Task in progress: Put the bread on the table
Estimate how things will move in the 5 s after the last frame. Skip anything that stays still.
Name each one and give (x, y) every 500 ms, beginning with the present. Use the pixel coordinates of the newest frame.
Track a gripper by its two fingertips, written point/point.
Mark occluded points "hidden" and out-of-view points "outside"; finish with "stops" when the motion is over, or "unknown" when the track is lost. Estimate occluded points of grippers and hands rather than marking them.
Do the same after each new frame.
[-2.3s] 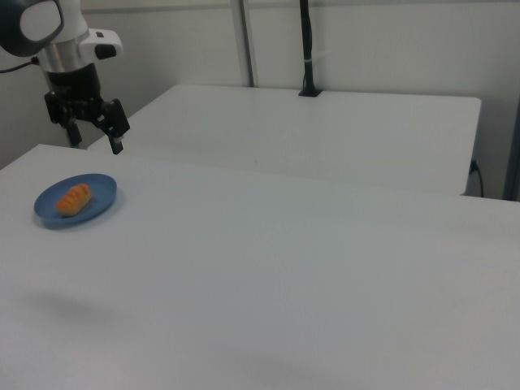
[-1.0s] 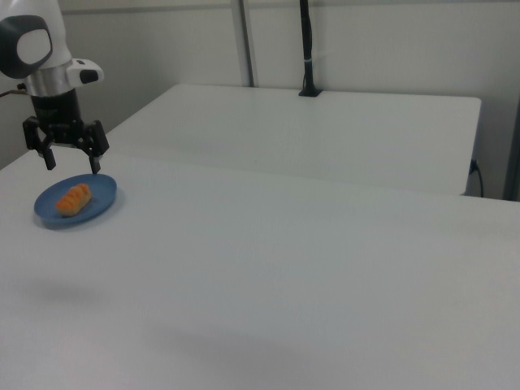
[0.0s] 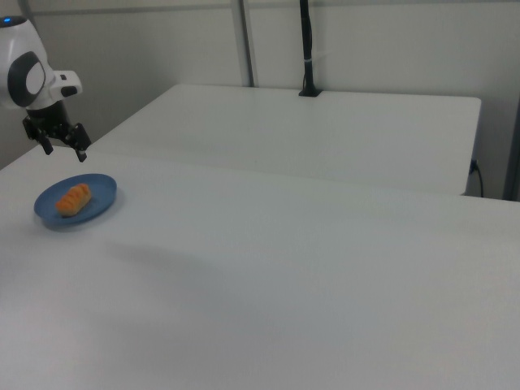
golden bread roll: (74, 200) (74, 200) (74, 200) (74, 200) (74, 200) (75, 195) (76, 187) (79, 176) (84, 158) (90, 146) (100, 160)
gripper: (83, 160)/(52, 154) (82, 171)/(52, 165) (82, 185)/(54, 180) (85, 195)/(56, 191) (84, 202)/(56, 199) (81, 207)/(64, 206) (81, 203)/(69, 202) (83, 180)/(71, 178) (91, 157)/(79, 155) (93, 155)/(81, 152) (107, 167)/(91, 165)

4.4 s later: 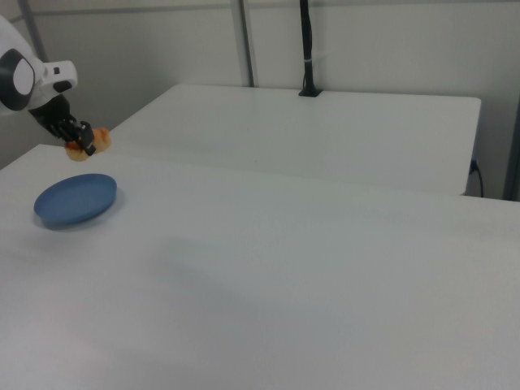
golden bread roll: (89, 144) (99, 158) (110, 190) (121, 229) (132, 268) (136, 284) (138, 291) stops
gripper: (92, 153)/(81, 150) (105, 163)/(90, 161) (116, 203)/(97, 202) (122, 249)/(104, 248) (139, 282)/(122, 281) (147, 297)/(131, 294) (146, 306)/(129, 303) (148, 307)/(122, 302) (150, 296)/(114, 288) (146, 224)/(109, 215) (125, 173)/(92, 162)

